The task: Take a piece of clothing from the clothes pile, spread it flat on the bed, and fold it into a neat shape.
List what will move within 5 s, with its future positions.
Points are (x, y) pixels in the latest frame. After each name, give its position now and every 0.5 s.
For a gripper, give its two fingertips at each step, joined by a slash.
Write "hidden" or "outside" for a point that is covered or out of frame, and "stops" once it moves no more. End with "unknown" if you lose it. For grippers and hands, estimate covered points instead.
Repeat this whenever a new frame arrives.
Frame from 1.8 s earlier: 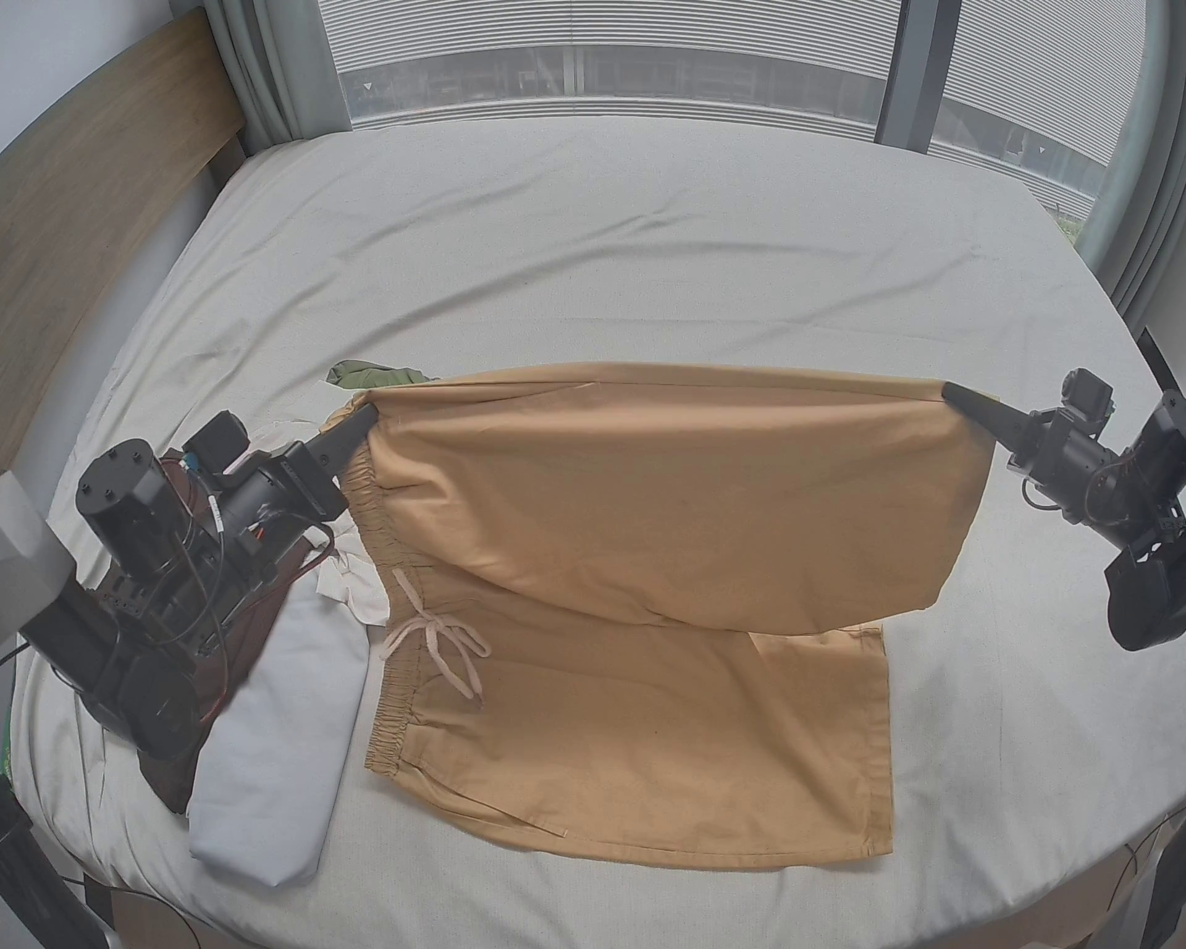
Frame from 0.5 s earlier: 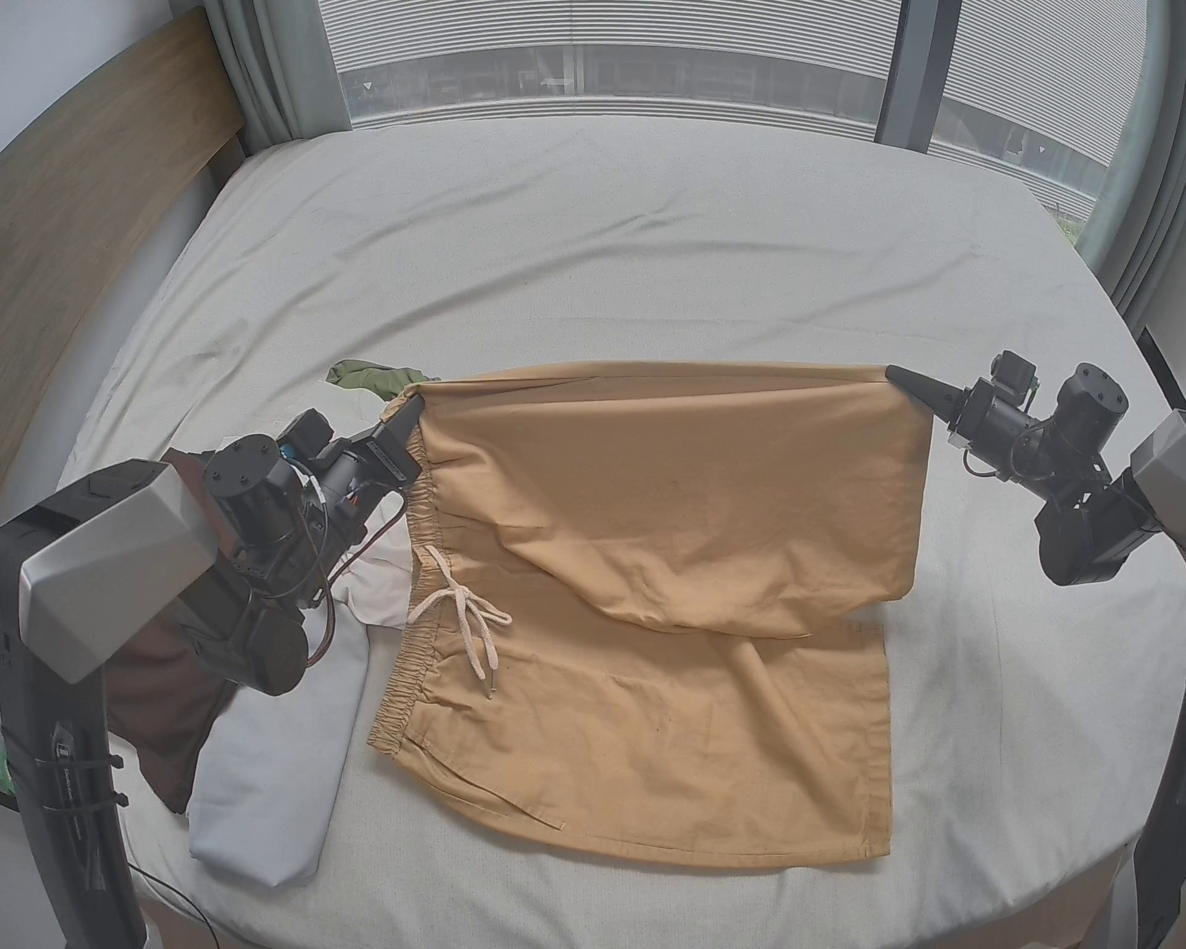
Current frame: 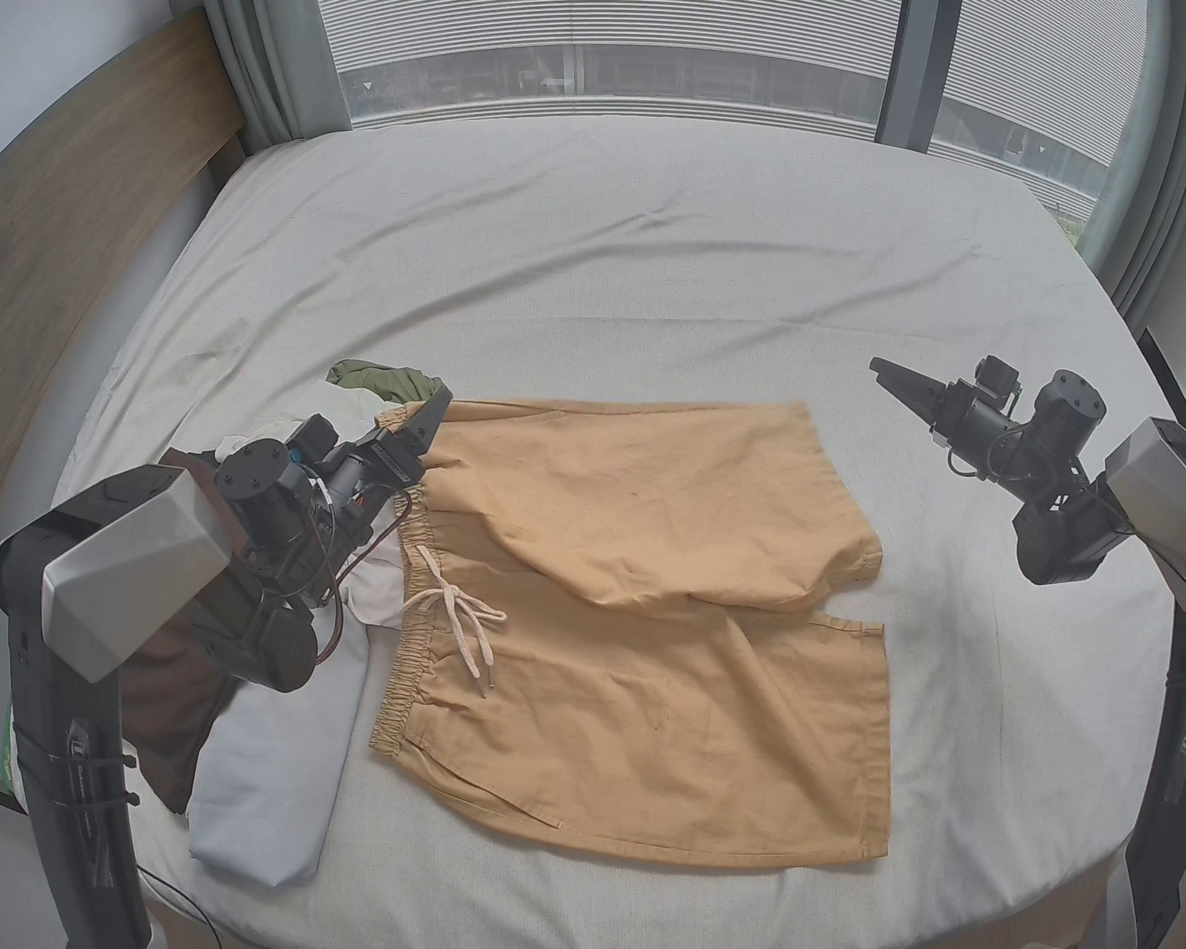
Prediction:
robot's left gripper: (390, 419)/(444, 393) (388, 468)/(446, 441) (367, 539)/(425, 521) (347, 622)/(407, 632) (357, 664)/(418, 679) (366, 678)/(426, 693) (373, 706)/(432, 717) (372, 733)/(432, 743) (378, 740)/(435, 748) (398, 736)/(403, 737) (399, 729)/(403, 729)
robot's right gripper: (878, 361)/(887, 379) (893, 433)/(905, 449) (920, 504)/(935, 511) (925, 547)/(945, 544) (921, 550)/(942, 547) (920, 548)/(940, 545) (918, 550)/(939, 547) (917, 552)/(938, 549) (917, 552)/(938, 549) (914, 564)/(936, 557) (884, 667)/(912, 649)

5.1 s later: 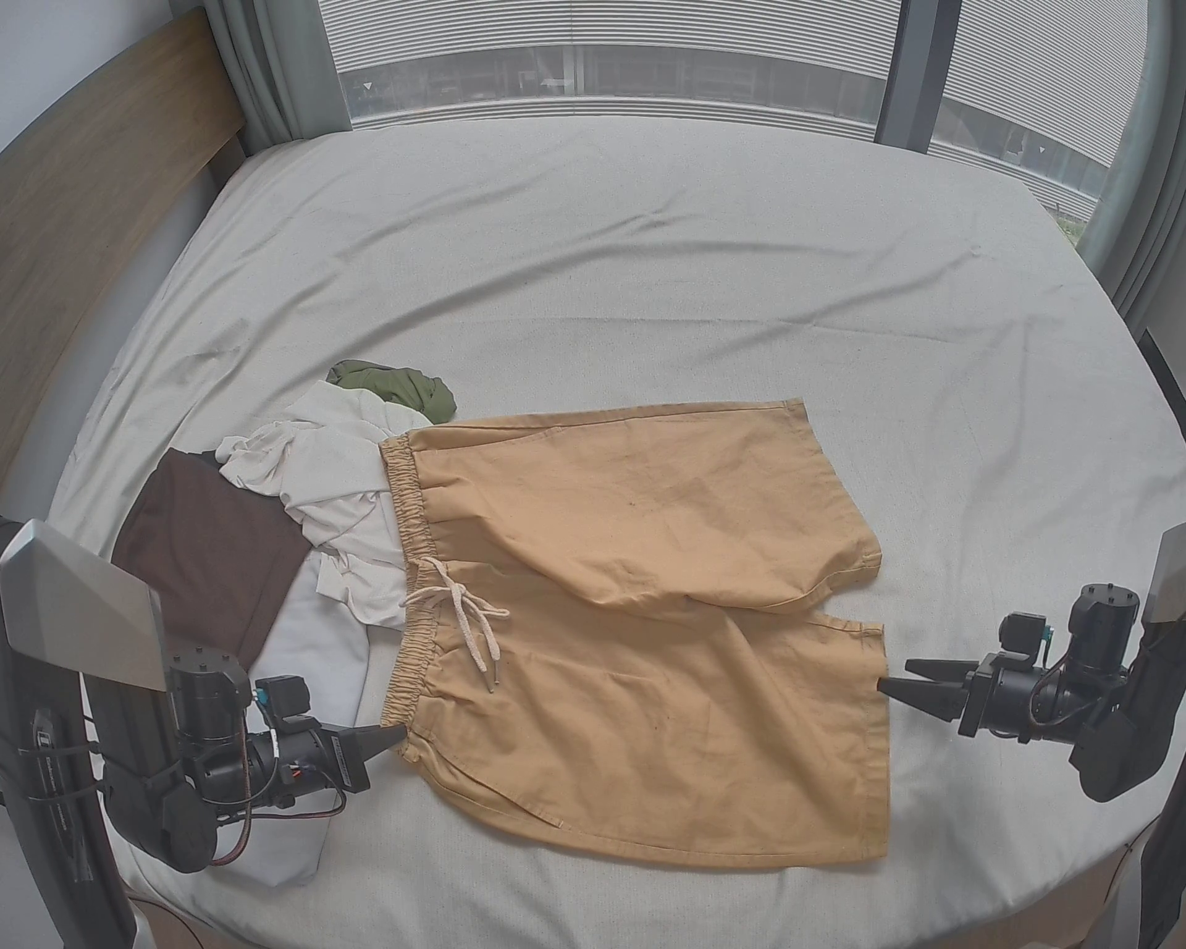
tan drawstring shorts: (641, 627) (641, 628) (641, 628) (641, 628) (641, 628) (641, 628) (641, 628) (641, 629) (641, 635) (640, 651) (640, 667)
robot's left gripper: (399, 729)/(404, 730) (401, 732)/(405, 733) (402, 735)/(406, 736) (402, 737)/(407, 737) (402, 737)/(406, 738) (402, 737)/(406, 738) (402, 737)/(407, 738) (402, 739)/(407, 739) (403, 766)/(407, 766) (384, 810)/(388, 812) (387, 837)/(391, 839)
robot's right gripper: (881, 683)/(909, 665) (868, 770)/(901, 738) (859, 819)/(893, 781) (851, 842)/(884, 801) (859, 837)/(871, 823) (864, 836)/(865, 834) (853, 852)/(875, 823) (858, 852)/(869, 837) (863, 859)/(865, 857) (865, 874)/(867, 871) (869, 894)/(870, 892)

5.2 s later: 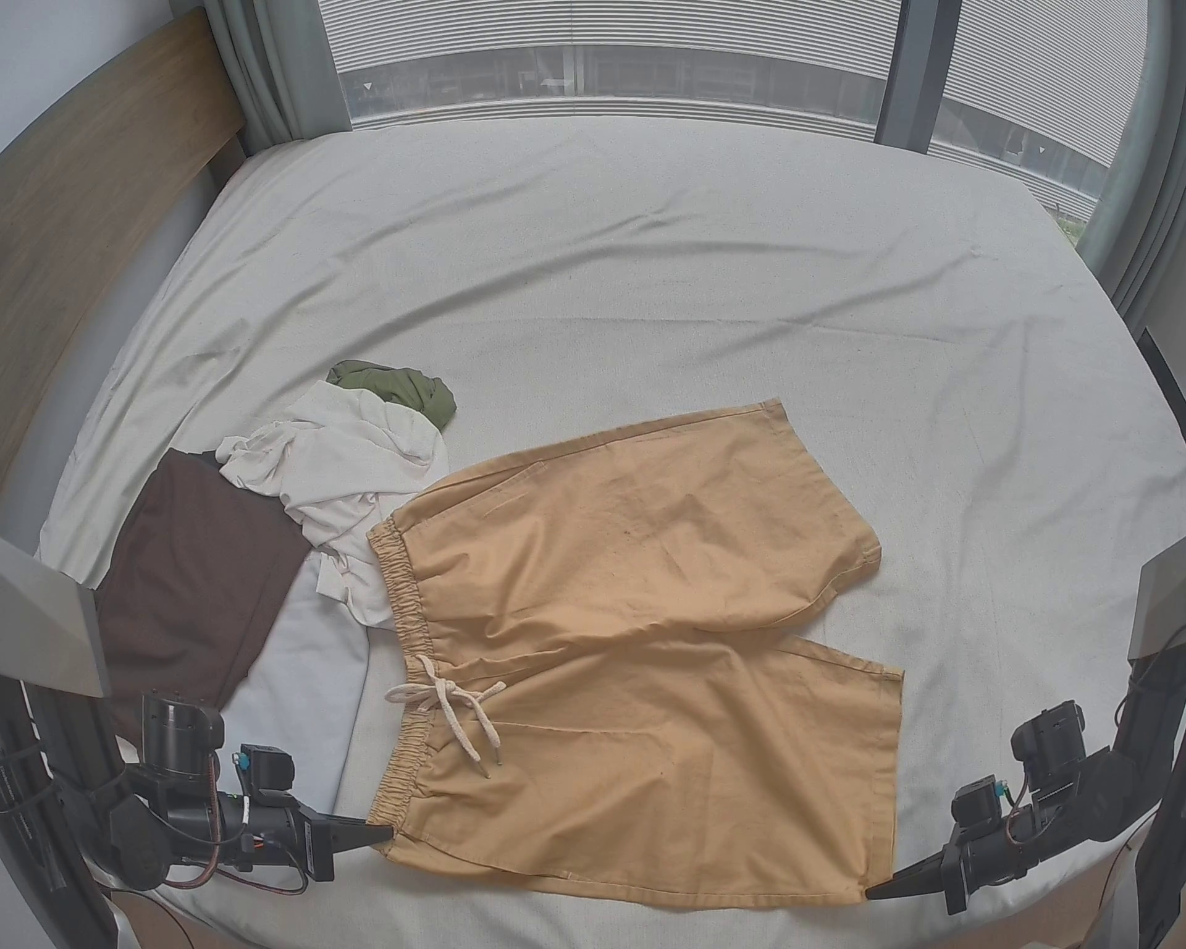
tan drawstring shorts: (639, 673) (641, 664) (641, 649) (642, 633) (645, 621) (649, 599) (654, 579) (658, 562) (656, 557) (655, 551) (654, 546)
robot's left gripper: (386, 826)/(390, 828) (390, 759)/(394, 761) (401, 743)/(404, 744) (401, 688)/(404, 689) (400, 670)/(403, 670) (395, 641)/(399, 641) (393, 619)/(396, 618) (389, 602)/(392, 601) (385, 591)/(388, 590) (378, 576)/(382, 575) (376, 563)/(379, 561)
robot's right gripper: (869, 887)/(871, 885) (874, 812)/(876, 809) (878, 742)/(880, 739) (878, 709)/(880, 707) (886, 666)/(887, 664) (905, 608)/(906, 607) (909, 541)/(910, 540) (906, 482)/(906, 482) (894, 438)/(895, 438) (877, 400)/(878, 400) (860, 387)/(861, 387)

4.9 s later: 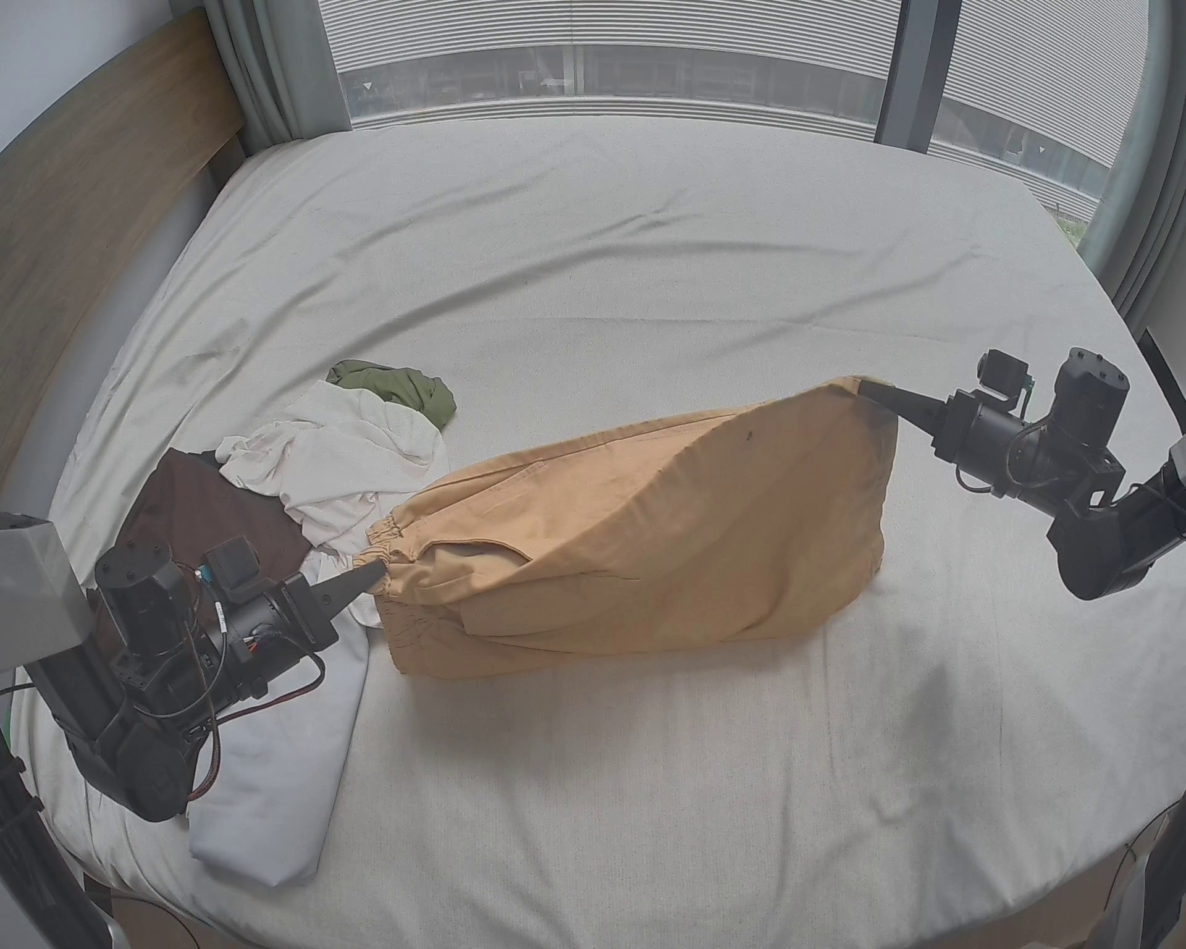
robot's left gripper: (377, 566)/(380, 564) (374, 556)/(378, 554) (372, 536)/(376, 534) (377, 529)/(381, 527) (377, 525)/(382, 521) (347, 523)/(392, 482) (338, 510)/(382, 469) (370, 521)/(421, 494) (353, 528)/(429, 546) (352, 550)/(429, 572) (353, 555)/(428, 577)
robot's right gripper: (863, 382)/(864, 383) (866, 375)/(867, 376) (846, 367)/(847, 368) (831, 371)/(832, 371) (819, 373)/(822, 374) (803, 345)/(832, 358) (832, 406)/(862, 416) (860, 477)/(892, 478) (854, 532)/(887, 535) (839, 578)/(874, 582) (823, 609)/(859, 614)

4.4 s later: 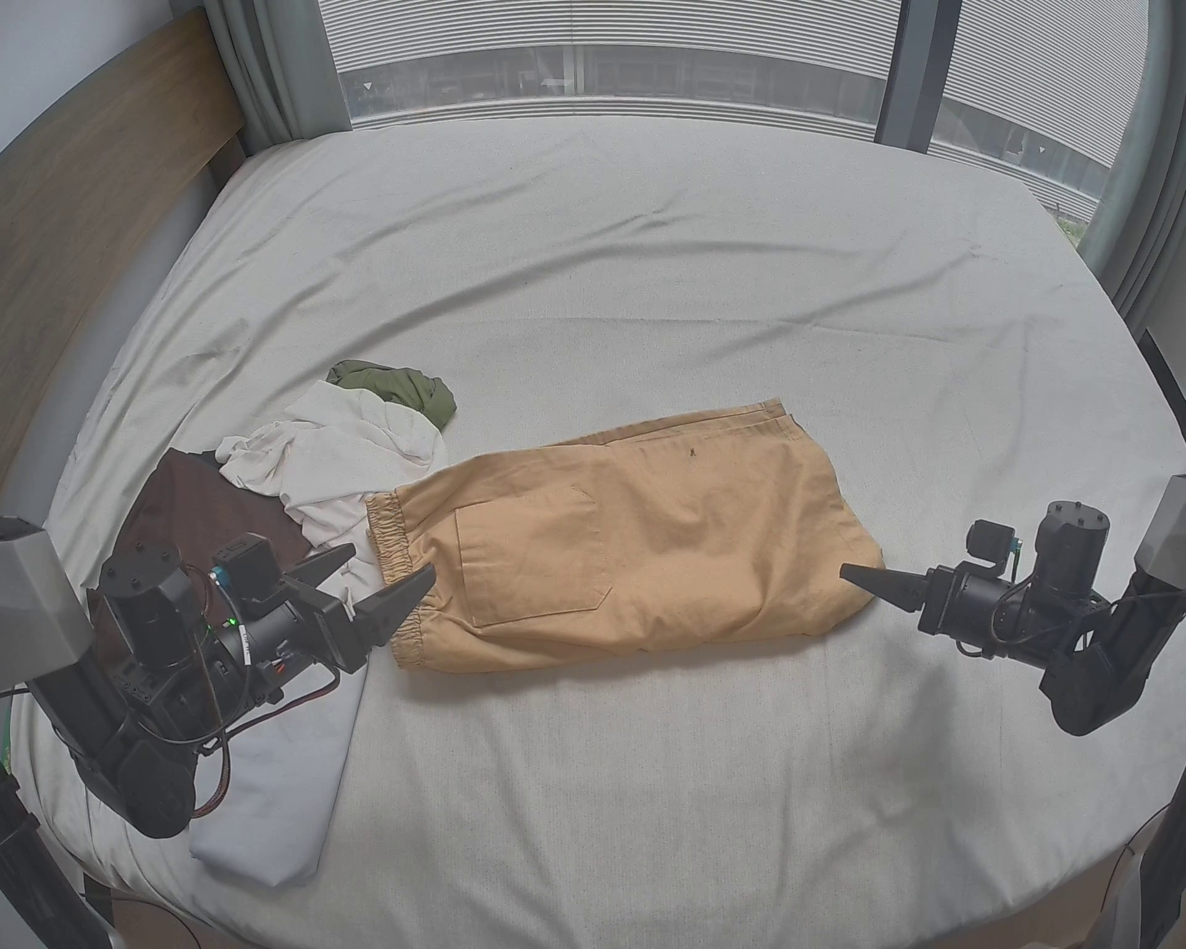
tan drawstring shorts: (634, 547) (634, 547) (634, 547) (634, 547) (634, 547) (640, 561) (647, 575) (659, 592) (683, 622) (711, 664) (723, 679)
robot's right gripper: (845, 567)/(879, 570) (826, 606)/(861, 610) (800, 605)/(841, 608) (769, 585)/(807, 589) (750, 577)/(790, 584) (769, 586)/(771, 587) (779, 610)/(782, 611) (803, 657)/(806, 657) (825, 690)/(828, 689) (857, 749)/(861, 748) (872, 757)/(876, 755)

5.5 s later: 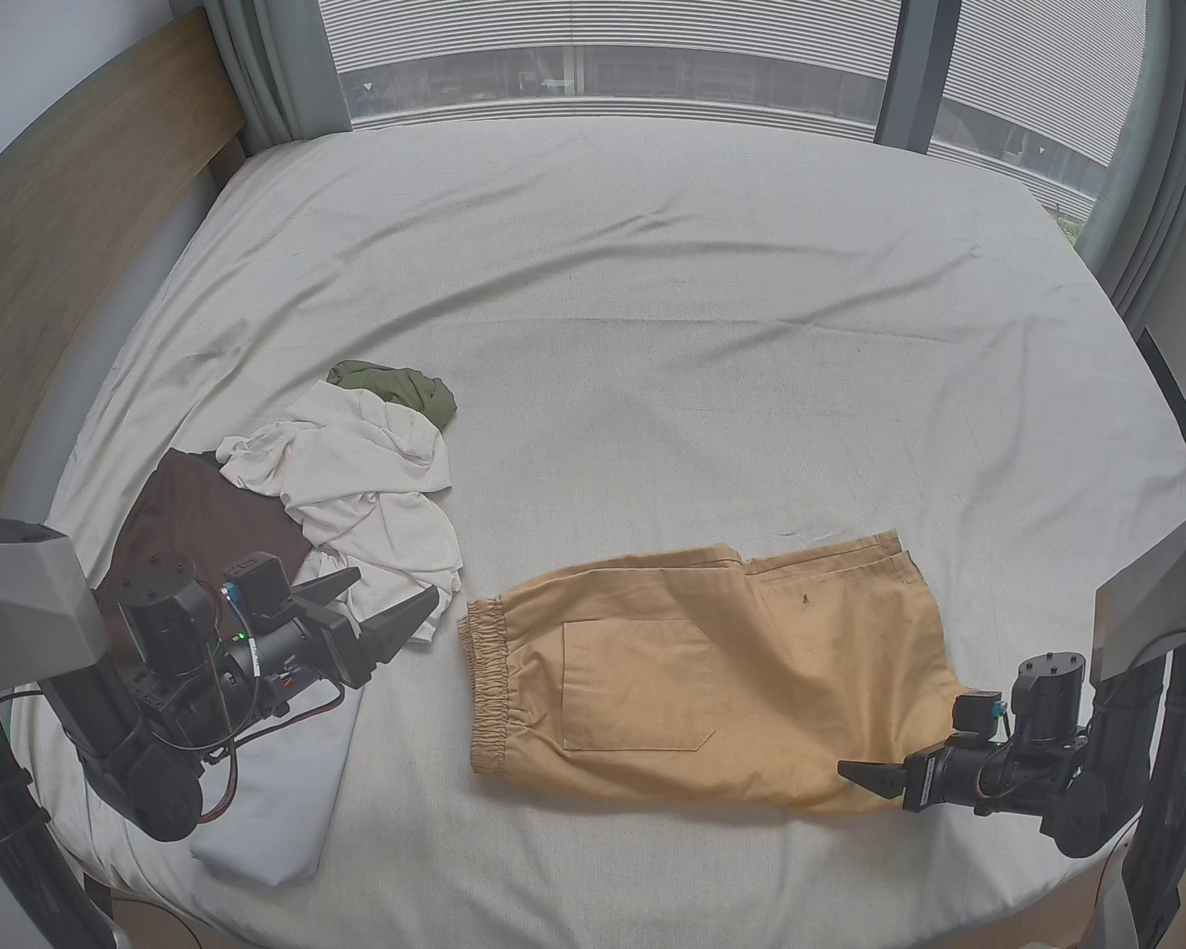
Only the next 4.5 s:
robot's left gripper: (358, 571)/(432, 592) (364, 582)/(438, 604) (378, 626)/(451, 646) (415, 673)/(486, 690) (449, 704)/(520, 720) (468, 704)/(535, 705) (487, 706)/(551, 697) (501, 702)/(562, 687) (522, 690)/(530, 688) (485, 682)/(493, 679)
robot's right gripper: (849, 755)/(908, 737) (933, 643)/(987, 641) (906, 612)/(957, 601) (825, 607)/(878, 582) (822, 610)/(875, 583) (817, 616)/(871, 589) (812, 627)/(866, 599) (809, 632)/(863, 604) (806, 640)/(860, 612) (807, 644)/(861, 616)

